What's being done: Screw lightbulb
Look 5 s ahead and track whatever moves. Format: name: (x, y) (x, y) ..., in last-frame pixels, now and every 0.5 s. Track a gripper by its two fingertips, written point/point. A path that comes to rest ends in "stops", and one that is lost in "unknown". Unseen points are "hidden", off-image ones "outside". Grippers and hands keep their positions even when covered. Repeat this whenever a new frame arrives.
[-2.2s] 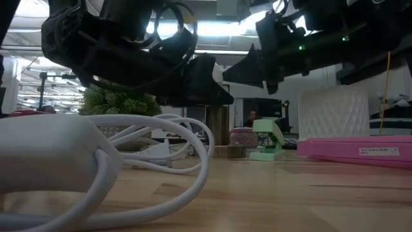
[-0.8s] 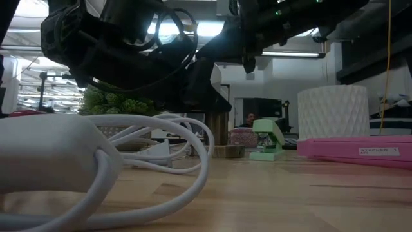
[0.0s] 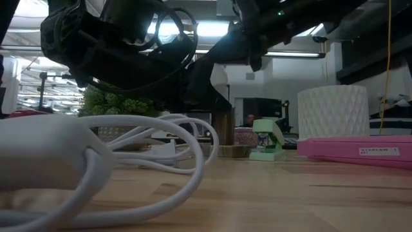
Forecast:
white light bulb: (216, 83) (220, 84) (224, 85) (228, 85) (232, 87) (235, 87) (242, 88) (253, 87) (265, 86) (276, 85) (280, 84)
brass lamp base: (223, 135) (228, 135) (232, 135) (236, 135) (241, 135) (246, 135) (255, 135) (265, 135) (278, 136) (291, 136) (295, 136)
white power cord with switch: (97, 171) (97, 171) (99, 170) (101, 169) (103, 167) (104, 167) (108, 165) (115, 163) (123, 161) (127, 160) (129, 159)
mint green stapler: (267, 140) (267, 140) (269, 140) (271, 140) (275, 140) (278, 140) (287, 140) (299, 141) (314, 141) (328, 142) (332, 142)
pink stapler: (360, 151) (360, 151) (360, 151) (360, 151) (360, 151) (360, 151) (367, 151) (377, 151) (389, 152) (401, 153) (405, 153)
robot's left gripper: (214, 110)/(228, 108) (215, 108)/(229, 106) (214, 100)/(229, 97) (215, 101)/(228, 97) (215, 100)/(227, 97) (217, 94)/(227, 92) (219, 92)/(228, 89) (218, 93)/(228, 91) (218, 93)/(228, 91) (218, 93)/(228, 91) (246, 92)/(255, 86)
robot's right gripper: (204, 62)/(204, 62) (209, 63)/(209, 64) (210, 64)/(210, 65) (219, 64)/(220, 65) (223, 64)/(224, 65) (227, 68)/(228, 69) (236, 68)/(237, 68) (246, 66)/(246, 66) (259, 68)/(260, 68) (274, 66)/(274, 66) (274, 65)/(275, 65)

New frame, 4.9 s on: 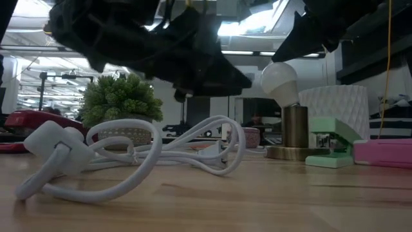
brass lamp base: (295, 136) (295, 136) (295, 136) (294, 136) (293, 136) (291, 136) (289, 136) (286, 136) stops
robot's left gripper: (240, 92)/(248, 85) (236, 118)/(244, 115) (212, 144)/(220, 144) (206, 151)/(209, 151) (202, 155)/(202, 155) (193, 159)/(193, 160) (190, 160)/(190, 160) (187, 162)/(188, 162) (187, 162)/(187, 163) (186, 163)/(187, 163) (186, 162)/(192, 164)
robot's right gripper: (274, 65)/(275, 65) (274, 64)/(274, 64) (273, 64)/(274, 64) (273, 64)/(274, 64) (274, 64)/(274, 64) (274, 64)/(274, 65) (280, 61)/(281, 61) (286, 66)/(286, 66) stops

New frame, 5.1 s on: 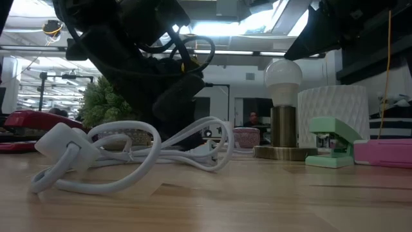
robot's left gripper: (190, 159)/(198, 161) (206, 109)/(214, 105) (245, 45)/(253, 36) (273, 44)/(275, 42) (277, 52)/(277, 52) (275, 59)/(275, 59) (274, 61)/(274, 61) (273, 63)/(273, 63) (275, 57)/(275, 57) (278, 55)/(278, 55) (278, 68)/(278, 68)
robot's right gripper: (287, 67)/(288, 68) (287, 67)/(287, 67) (287, 67)/(287, 67) (286, 66)/(287, 67) (286, 66)/(287, 67) (286, 66)/(286, 66) (286, 65)/(286, 65) (288, 55)/(288, 55) (295, 61)/(296, 62) (296, 67)/(296, 67) (296, 68)/(297, 68)

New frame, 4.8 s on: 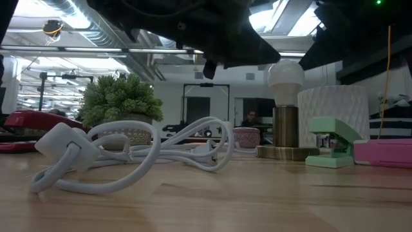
white textured pot: (333, 120) (333, 120) (333, 120) (333, 120) (333, 120) (333, 120) (333, 120) (338, 119) (343, 119) stops
robot's left gripper: (277, 59)/(277, 58) (278, 71)/(278, 71) (278, 72)/(278, 72) (279, 68)/(279, 68) (279, 67)/(279, 67) (277, 71)/(277, 71) (273, 76)/(273, 76) (264, 85)/(264, 85) (263, 83)/(263, 83) (275, 61)/(275, 60) (270, 70)/(270, 70)
robot's right gripper: (296, 71)/(296, 71) (304, 44)/(304, 44) (317, 53)/(317, 54) (309, 62)/(309, 63) (296, 77)/(296, 77) (296, 75)/(296, 76) (296, 74)/(296, 74) (298, 73)/(298, 74) (298, 65)/(298, 66) (292, 59)/(292, 60) (285, 69)/(285, 70)

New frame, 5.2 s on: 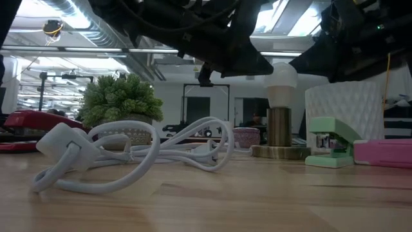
white light bulb: (279, 86) (278, 86) (276, 86) (276, 86) (276, 86) (276, 86) (274, 86) (273, 86) (271, 86) stops
brass lamp base: (279, 136) (278, 136) (277, 136) (276, 136) (276, 136) (276, 136) (275, 136) (274, 136) (273, 136) (270, 136) (269, 136)
robot's left gripper: (269, 72)/(269, 72) (265, 74)/(265, 74) (258, 77)/(258, 77) (253, 77)/(253, 76) (254, 52)/(255, 52) (272, 39)/(273, 39) (270, 63)/(270, 63) (262, 74)/(262, 74) (256, 79)/(256, 79) (251, 81)/(251, 81) (244, 79)/(244, 79)
robot's right gripper: (285, 69)/(285, 70) (286, 69)/(286, 70) (288, 68)/(288, 69) (285, 58)/(285, 59) (278, 41)/(278, 42) (277, 62)/(277, 62) (277, 73)/(278, 73) (278, 75)/(278, 75) (279, 74)/(279, 75) (288, 81)/(288, 82) (286, 74)/(286, 75)

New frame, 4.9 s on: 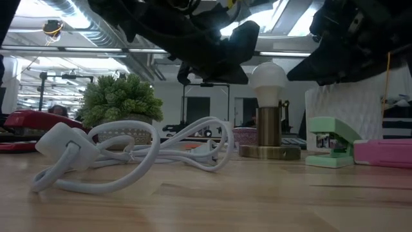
brass lamp base: (269, 136) (268, 136) (268, 136) (265, 136) (264, 136) (264, 136) (263, 136) stops
robot's left gripper: (245, 81)/(246, 81) (252, 46)/(252, 46) (259, 71)/(259, 71) (247, 82)/(248, 82) (236, 80)/(236, 80) (254, 55)/(254, 55) (255, 71)/(255, 71) (244, 75)/(245, 75) (237, 69)/(237, 69) (262, 49)/(262, 49) (257, 73)/(257, 73)
robot's right gripper: (287, 77)/(286, 78) (282, 55)/(282, 56) (276, 80)/(276, 80) (276, 79)/(276, 79) (278, 65)/(278, 65) (276, 56)/(276, 57) (274, 77)/(274, 78) (274, 74)/(274, 75) (271, 47)/(270, 48) (269, 53)/(270, 53) (267, 70)/(268, 70)

